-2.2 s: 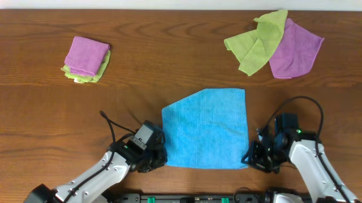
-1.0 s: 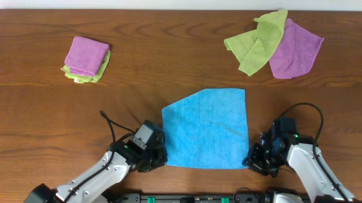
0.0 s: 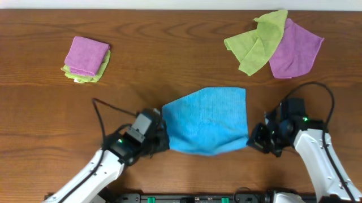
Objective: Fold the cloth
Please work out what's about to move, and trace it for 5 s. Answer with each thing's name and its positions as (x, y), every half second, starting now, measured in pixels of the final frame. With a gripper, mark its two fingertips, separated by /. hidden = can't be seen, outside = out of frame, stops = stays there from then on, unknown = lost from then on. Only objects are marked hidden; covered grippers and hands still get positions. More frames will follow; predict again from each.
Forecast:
blue cloth: (206, 122) (207, 108) (207, 103) (209, 103) (209, 103) (209, 103) (209, 103) (209, 103) (205, 100) (184, 88) (170, 97)
robot's left gripper: (167, 141)/(167, 140) (153, 105)/(154, 105) (135, 83)/(135, 83) (145, 98)/(154, 95) (171, 105)/(178, 101) (172, 104)/(179, 101) (174, 102)/(182, 98) (179, 100)/(179, 100) (170, 103)/(171, 103) (145, 73)/(146, 73) (138, 77)/(138, 77)
robot's right gripper: (248, 143)/(248, 143) (254, 110)/(254, 110) (241, 83)/(241, 83) (238, 85)/(238, 85) (239, 85)/(239, 85) (239, 86)/(239, 86) (239, 86)/(239, 86) (239, 86)/(239, 86) (239, 86)/(239, 86) (227, 82)/(227, 82) (212, 77)/(212, 77)

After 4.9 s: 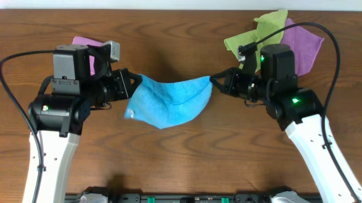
blue cloth: (169, 101) (175, 81) (178, 70) (177, 105) (174, 125) (174, 125) (174, 125) (174, 125) (174, 125) (174, 125) (175, 121)
robot's left gripper: (140, 79)/(140, 79) (138, 63)/(139, 63) (138, 62)/(138, 61) (136, 111)/(136, 110) (126, 131)/(141, 125) (129, 105)/(129, 105) (146, 115)/(146, 115) (139, 116)/(140, 116) (137, 120)/(137, 119) (133, 117)/(134, 116) (135, 117)/(135, 117)
robot's right gripper: (211, 78)/(211, 78) (215, 62)/(215, 62) (218, 52)/(218, 52) (226, 101)/(226, 101) (221, 110)/(237, 116) (229, 101)/(229, 101) (226, 98)/(226, 98) (205, 102)/(205, 102) (201, 109)/(201, 109) (201, 111)/(201, 111) (201, 112)/(201, 112)

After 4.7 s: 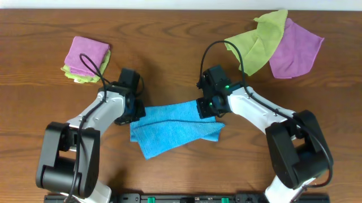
blue cloth: (174, 125) (176, 119) (177, 114) (181, 111) (185, 110) (188, 109) (189, 107) (191, 102) (191, 101) (192, 102) (193, 104)
robot's left gripper: (134, 118)/(134, 117) (137, 111)/(138, 110) (144, 95)/(144, 95) (147, 90)/(147, 90) (150, 88)/(151, 88) (151, 101)/(152, 101) (154, 99)/(155, 99) (156, 91)/(156, 91) stops
robot's right gripper: (202, 111)/(202, 111) (199, 108)/(199, 108) (204, 100)/(204, 100) (211, 100)/(211, 100) (217, 97)/(217, 97) (217, 98)/(217, 98) (217, 97)/(217, 97) (218, 91)/(218, 91) (231, 86)/(240, 86) (226, 108)/(236, 106) (230, 110)/(230, 110)

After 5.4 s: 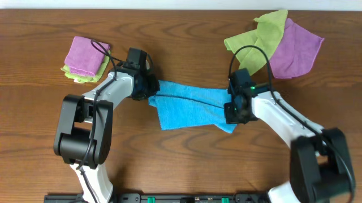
blue cloth: (194, 106) (195, 108) (195, 110) (193, 110) (192, 110) (192, 110) (192, 111) (191, 113) (186, 127) stops
robot's left gripper: (155, 92)/(155, 92) (155, 92)/(155, 92) (155, 92)/(155, 92) (148, 96)/(151, 95) (149, 101)/(153, 100) (161, 120)/(164, 120) (164, 128)/(164, 128) (158, 141)/(159, 141) (148, 167)/(148, 167) (147, 150)/(149, 150) (137, 155)/(144, 153)
robot's right gripper: (235, 118)/(235, 118) (235, 128)/(239, 128) (225, 132)/(225, 132) (220, 105)/(220, 105) (218, 94)/(218, 94) (218, 90)/(218, 90) (218, 90)/(218, 90) (217, 90)/(217, 90) (218, 93)/(218, 93) (232, 98)/(237, 99) (230, 148)/(238, 149)

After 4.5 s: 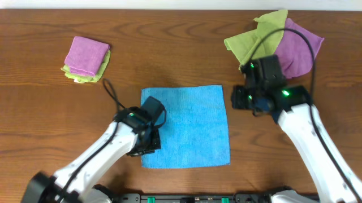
blue cloth: (186, 127) (186, 127) (186, 127) (186, 127) (186, 127) (186, 126) (186, 114) (186, 107) (185, 100) (184, 94) (184, 92)
robot's left gripper: (147, 150)/(149, 150) (137, 155)/(144, 153) (141, 168)/(150, 165) (147, 162)/(148, 162) (147, 162)/(148, 162) (147, 162)/(148, 162) (154, 131)/(154, 131) (150, 106)/(151, 106) (147, 75)/(147, 75) (142, 95)/(154, 90) (148, 84)/(149, 84)
robot's right gripper: (232, 98)/(237, 99) (230, 148)/(238, 149) (225, 163)/(234, 166) (227, 165)/(236, 170) (222, 159)/(229, 163) (227, 158)/(227, 158) (222, 125)/(222, 125) (217, 99)/(217, 99) (218, 74)/(218, 74) (215, 87)/(224, 92) (221, 75)/(221, 75)

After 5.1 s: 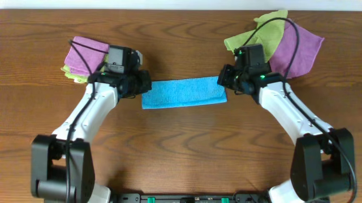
blue cloth: (184, 92) (184, 93) (184, 97) (183, 100) (184, 102) (202, 99) (205, 99) (195, 101) (192, 102) (191, 102) (189, 103)
robot's left gripper: (150, 84)/(151, 84) (155, 96)/(155, 96) (154, 100)/(154, 99) (153, 100)/(154, 100) (153, 100)/(154, 100) (128, 70)/(129, 70) (120, 86)/(121, 86) (121, 89)/(122, 89) (121, 89)/(122, 89) (141, 109)/(153, 103) (163, 109)/(177, 100)
robot's right gripper: (220, 77)/(220, 77) (217, 89)/(217, 89) (212, 101)/(226, 105) (228, 99)/(241, 107) (211, 102)/(217, 106) (248, 97)/(248, 97) (205, 95)/(205, 95) (186, 101)/(191, 100) (173, 102)/(173, 102) (220, 90)/(220, 90) (223, 90)/(223, 90)

